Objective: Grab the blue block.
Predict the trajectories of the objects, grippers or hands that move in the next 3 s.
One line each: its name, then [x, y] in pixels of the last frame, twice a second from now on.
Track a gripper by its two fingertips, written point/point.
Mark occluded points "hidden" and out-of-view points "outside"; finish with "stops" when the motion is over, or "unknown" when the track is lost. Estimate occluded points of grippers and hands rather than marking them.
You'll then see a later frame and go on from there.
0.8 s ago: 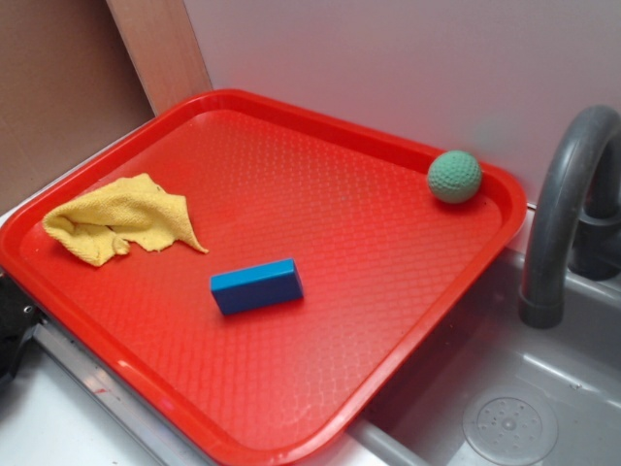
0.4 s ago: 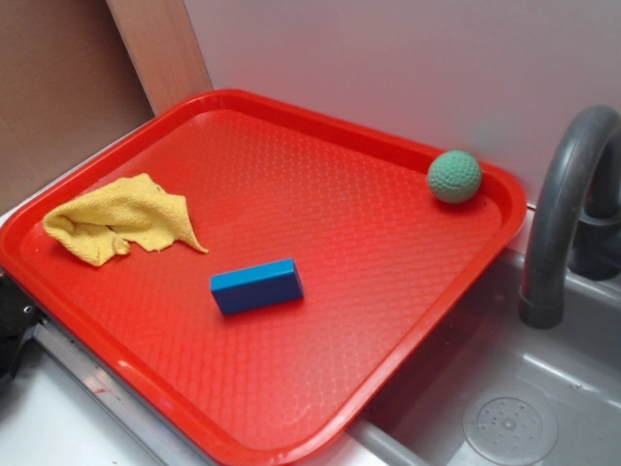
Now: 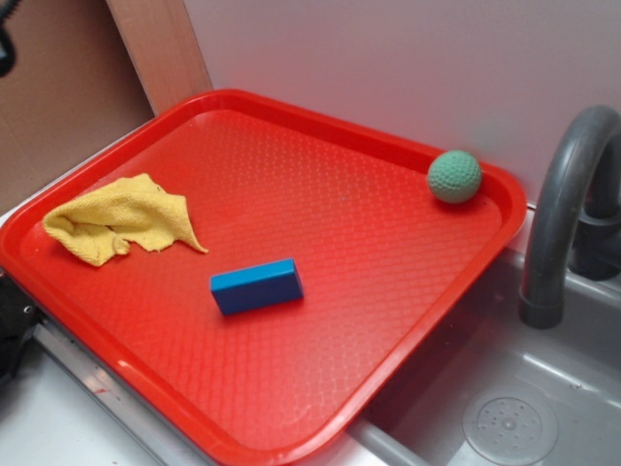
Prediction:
blue block: [257, 286] [257, 286] [257, 286] [257, 286] [257, 285] [232, 257] [208, 231]
robot's right gripper: outside/[3, 65] [112, 63]/[103, 106] [201, 164]/[190, 210] [223, 265]/[207, 322] [244, 298]/[234, 354] [235, 302]/[236, 334] [142, 170]/[154, 188]

